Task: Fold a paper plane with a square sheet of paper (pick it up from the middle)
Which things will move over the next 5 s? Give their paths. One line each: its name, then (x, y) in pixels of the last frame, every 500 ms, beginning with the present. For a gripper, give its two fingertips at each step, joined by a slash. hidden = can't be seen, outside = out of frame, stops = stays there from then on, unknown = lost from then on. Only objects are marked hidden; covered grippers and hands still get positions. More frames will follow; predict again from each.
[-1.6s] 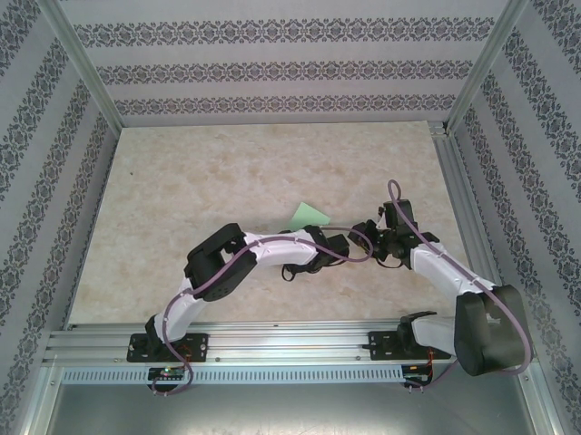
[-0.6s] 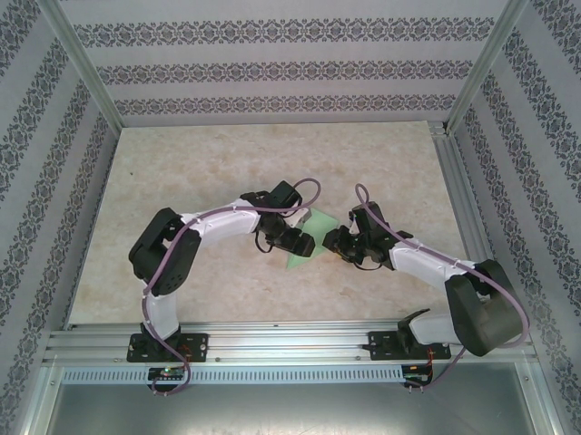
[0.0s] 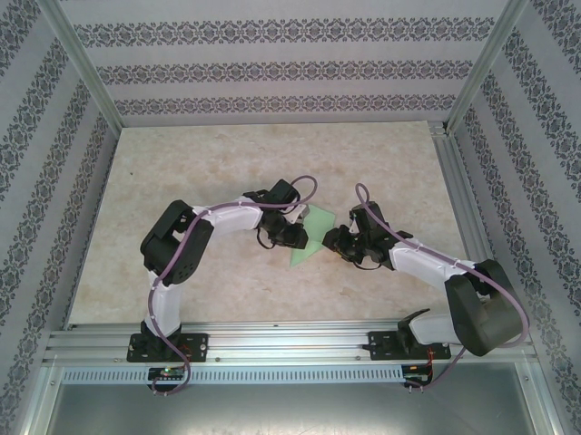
light green folded paper: (312, 232) (305, 224) (298, 217) (295, 214) (296, 217) (296, 226) (295, 234) (291, 238) (287, 243) (282, 245) (278, 247)
robot's left gripper: (299, 247)/(304, 247) (295, 244)/(297, 243) (298, 230)/(300, 227) (298, 229)/(300, 226) (297, 231)/(299, 228) (280, 235)/(291, 221) (274, 221)/(282, 214) (283, 233)/(294, 223) (283, 237)/(297, 221) (286, 240)/(295, 229) (286, 241)/(291, 236)
robot's right gripper: (323, 244)/(330, 249) (318, 244)/(326, 250) (308, 227)/(313, 235) (306, 224)/(309, 229) (306, 225)/(307, 227) (305, 233)/(305, 233) (304, 244)/(305, 244) (299, 245)/(300, 245) (295, 250)/(297, 249) (295, 251)/(296, 250) (291, 251)/(293, 250)

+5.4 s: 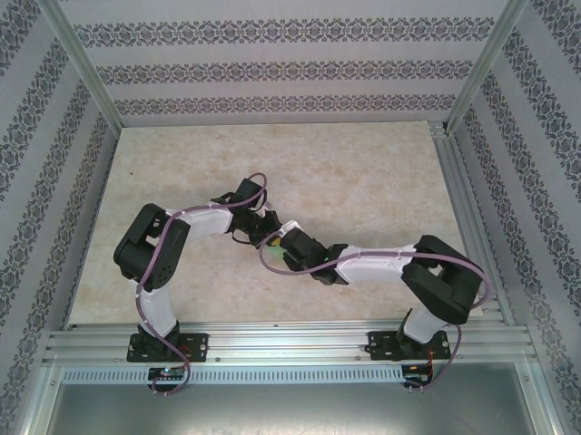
robot's left gripper: (285, 241)/(287, 239) (284, 239)/(285, 239) (275, 243)/(276, 242) stops
robot's right gripper: (290, 253)/(298, 248) (309, 242)/(316, 242) (288, 253)/(290, 254) (279, 253)/(285, 255) (277, 265)/(285, 264) (281, 268)/(287, 266) (281, 267)/(288, 264) (282, 266)/(284, 265) (284, 267)/(287, 266) (283, 267)/(291, 263) (290, 234)/(320, 222)

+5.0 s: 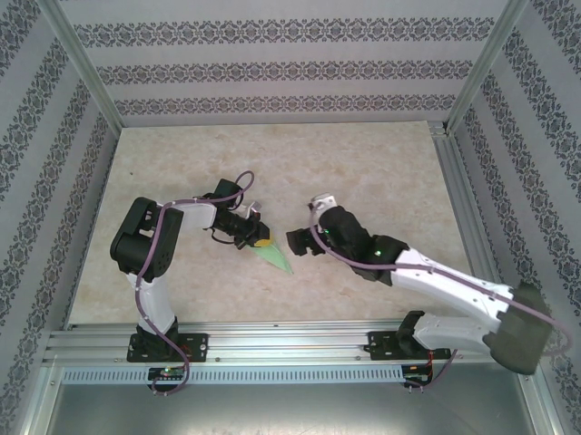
light green folded paper: (269, 251) (269, 251) (269, 251) (269, 251) (268, 251) (266, 251) (261, 260) (259, 258) (258, 257) (258, 256) (262, 253)
robot's left gripper: (272, 242)/(272, 242) (272, 242)/(272, 242) (272, 242)/(272, 241) (272, 242)/(272, 241) (272, 242)/(272, 242) (271, 242)/(271, 242) (265, 252)/(265, 251) (262, 250)/(262, 249) (263, 247)/(263, 247) stops
robot's right gripper: (291, 234)/(322, 222) (308, 245)/(316, 243) (283, 261)/(287, 258) (286, 265)/(287, 264) (285, 266)/(285, 266) (279, 260)/(284, 258) (276, 260)/(276, 260) (273, 263)/(277, 264) (271, 268)/(281, 264) (269, 268)/(279, 264) (275, 265)/(275, 265)

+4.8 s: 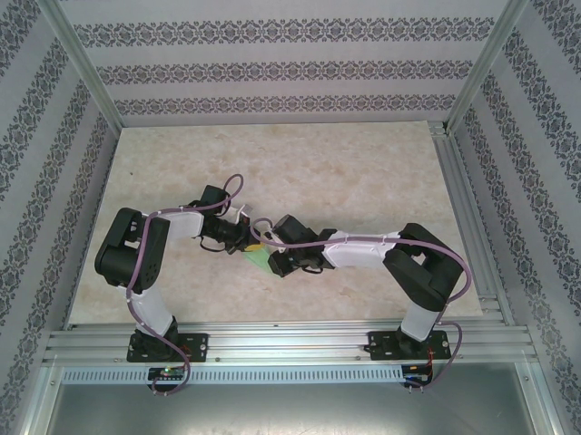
light green folded paper: (259, 256) (268, 249) (275, 248) (275, 251) (273, 251) (269, 252) (266, 253) (262, 254) (259, 252) (258, 249) (261, 245)
robot's left gripper: (264, 245)/(264, 245) (273, 241)/(273, 241) (280, 240)/(281, 240) (278, 244)/(279, 243) (276, 246)/(277, 245) (269, 247)/(270, 247) (268, 248)/(268, 247) (266, 248)/(267, 248) (262, 248)/(262, 247) (260, 243)/(261, 242) (260, 242)/(262, 241)
robot's right gripper: (273, 266)/(276, 265) (283, 260)/(283, 260) (294, 258)/(296, 257) (284, 259)/(293, 256) (291, 259)/(293, 260) (287, 259)/(289, 260) (283, 264)/(284, 265) (275, 267)/(275, 267) (272, 268)/(274, 269) (273, 263)/(280, 263) (271, 265)/(275, 264)

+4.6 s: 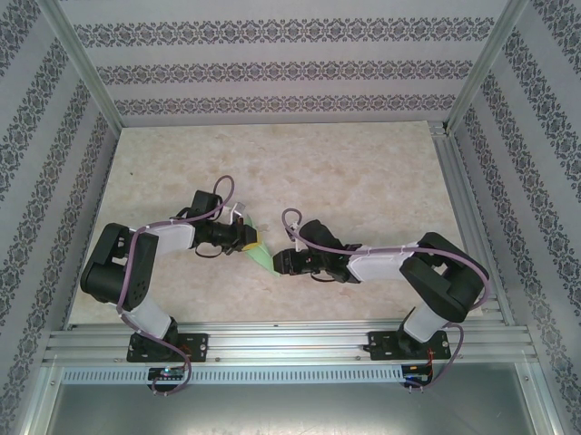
light green folded paper: (258, 248) (261, 244) (265, 240) (266, 238) (258, 243) (254, 247) (257, 247) (257, 248) (260, 244) (267, 239) (275, 234)
robot's left gripper: (260, 243)/(261, 242) (260, 242)/(262, 241) (258, 241)/(266, 232) (255, 223)/(267, 210) (251, 229)/(261, 216) (247, 236)/(259, 221) (239, 233)/(246, 226) (241, 258)/(257, 242) (253, 258)/(263, 247) (260, 255)/(263, 252) (275, 242)/(276, 241)
robot's right gripper: (272, 265)/(279, 265) (272, 264)/(275, 263) (283, 260)/(283, 260) (291, 257)/(291, 257) (283, 263)/(283, 263) (277, 262)/(282, 257) (281, 252)/(292, 251) (273, 251)/(276, 250) (270, 259)/(272, 259) (269, 258)/(271, 258) (293, 242)/(299, 243)

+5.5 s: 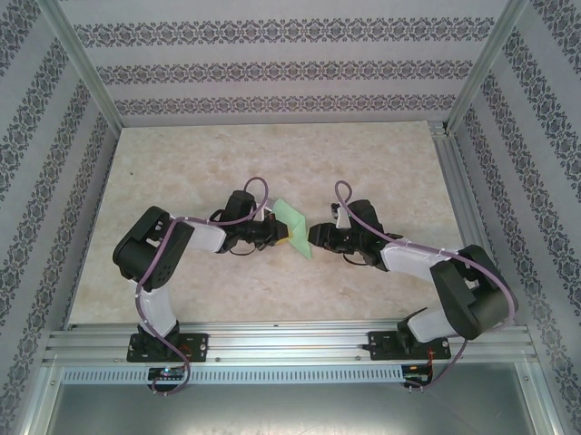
light green folded paper: (290, 227) (291, 228) (291, 228) (290, 228) (288, 228) (282, 232) (274, 234) stops
robot's left gripper: (292, 236)/(292, 236) (293, 238)/(293, 238) (293, 238)/(293, 238) (293, 239)/(293, 238) (288, 241)/(293, 237) (263, 236)/(275, 223) (247, 228)/(258, 212) (266, 214)/(272, 205) (283, 204)/(288, 197) (287, 226)/(292, 222) (282, 230)/(286, 227)
robot's right gripper: (306, 236)/(314, 239) (300, 240)/(307, 243) (297, 241)/(302, 243) (298, 246)/(301, 247) (299, 247)/(300, 247) (299, 250)/(299, 250) (295, 250)/(296, 249) (295, 250)/(297, 248) (294, 250)/(296, 248) (294, 250)/(297, 248) (289, 253)/(298, 246)

